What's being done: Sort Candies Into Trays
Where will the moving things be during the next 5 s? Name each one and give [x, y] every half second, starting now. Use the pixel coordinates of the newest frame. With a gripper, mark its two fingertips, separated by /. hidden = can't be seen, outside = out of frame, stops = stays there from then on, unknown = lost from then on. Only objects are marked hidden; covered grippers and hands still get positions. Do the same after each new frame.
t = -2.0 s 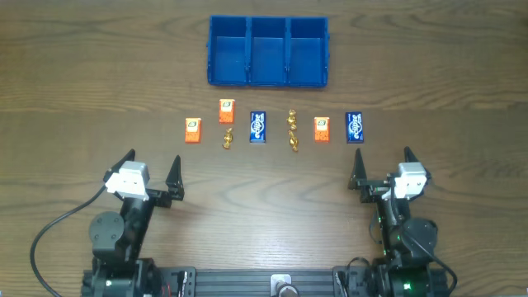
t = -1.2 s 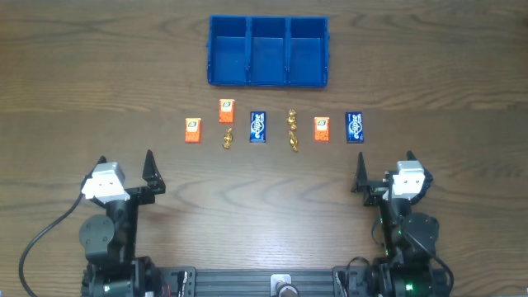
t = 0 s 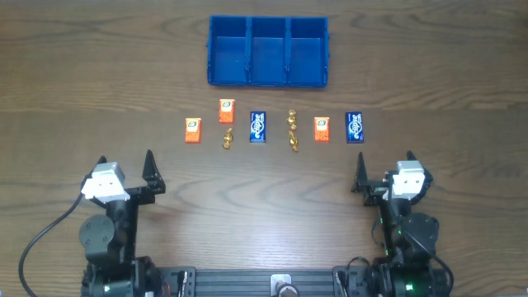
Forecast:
orange Tic Tac box: [193, 130] [193, 130] [193, 130] [193, 130] [193, 130] [193, 130] [193, 130] [193, 130] [192, 130] [199, 114] [212, 87]
robot's left gripper: [106, 158]/[149, 152] [106, 158]/[149, 152] [117, 159]/[157, 154] [137, 129]/[177, 125] [166, 120]/[203, 118] [174, 129]/[210, 128] [172, 132]/[207, 133] [175, 128]/[205, 130] [179, 129]/[201, 130] [185, 128]/[197, 129] [197, 94]/[209, 94]

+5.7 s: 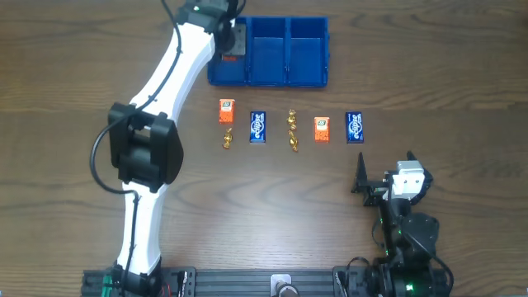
orange Tic Tac box: [230, 50] [230, 57] [230, 65] hidden hidden hidden [230, 67] [230, 67] hidden hidden [230, 67]
robot's left gripper: [222, 46]/[234, 46] [208, 45]/[244, 47] [200, 53]/[240, 56] [206, 91]/[244, 94] [207, 107]/[243, 108] [210, 111]/[243, 112] [206, 112]/[237, 113] [215, 113]/[231, 113] [220, 107]/[232, 107] [219, 33]/[233, 32] [218, 48]/[231, 47]

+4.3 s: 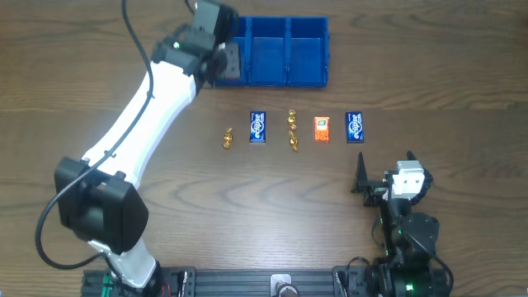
robot's left gripper: [215, 59]/[229, 59] [219, 46]/[232, 46] [209, 47]/[236, 46] [213, 44]/[253, 44] [290, 101]/[331, 104] [300, 129]/[337, 132] [306, 130]/[340, 131] [306, 130]/[335, 132] [316, 129]/[327, 130] [304, 84]/[317, 85] [218, 21]/[233, 19]

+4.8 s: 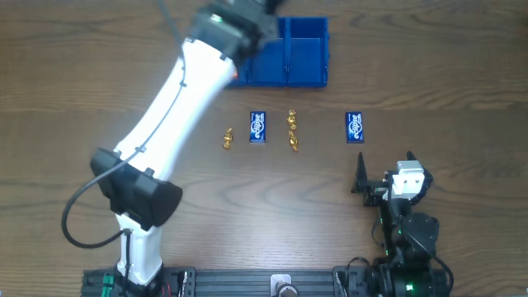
orange Tic Tac box: hidden hidden hidden [229, 60] [239, 66] stops
robot's left gripper: [242, 21]/[257, 19] [220, 35]/[233, 34] [223, 46]/[236, 46] [215, 45]/[232, 45] [203, 44]/[242, 43] [110, 17]/[163, 7] [99, 107]/[153, 110] [118, 141]/[167, 147] [136, 150]/[179, 159] stops

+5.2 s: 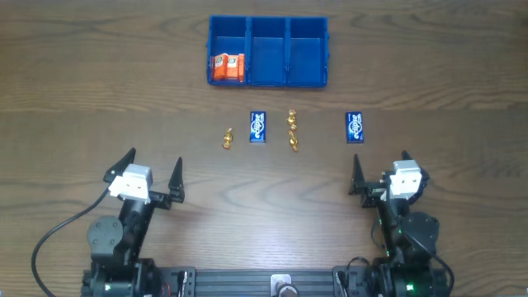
robot's right gripper: [359, 153]/[403, 150] [363, 119]/[410, 119] [347, 114]/[388, 117] [344, 119]/[382, 121] [342, 123]/[379, 122] [349, 125]/[367, 124] [349, 124]/[361, 124] [323, 43]/[339, 42] [273, 18]/[288, 19] [263, 33]/[276, 34] [264, 33]/[277, 34]

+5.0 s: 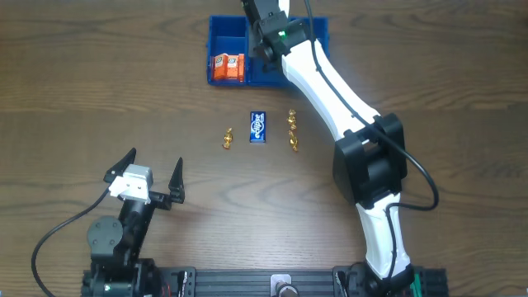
robot's right gripper: [264, 33]/[277, 34] [250, 37]/[288, 39] [253, 53]/[292, 53] [237, 101]/[277, 99] [240, 124]/[277, 125] [238, 123]/[274, 124] [248, 124]/[271, 125] [254, 124]/[265, 124] [250, 81]/[263, 81] [268, 7]/[283, 9] [262, 30]/[275, 31]

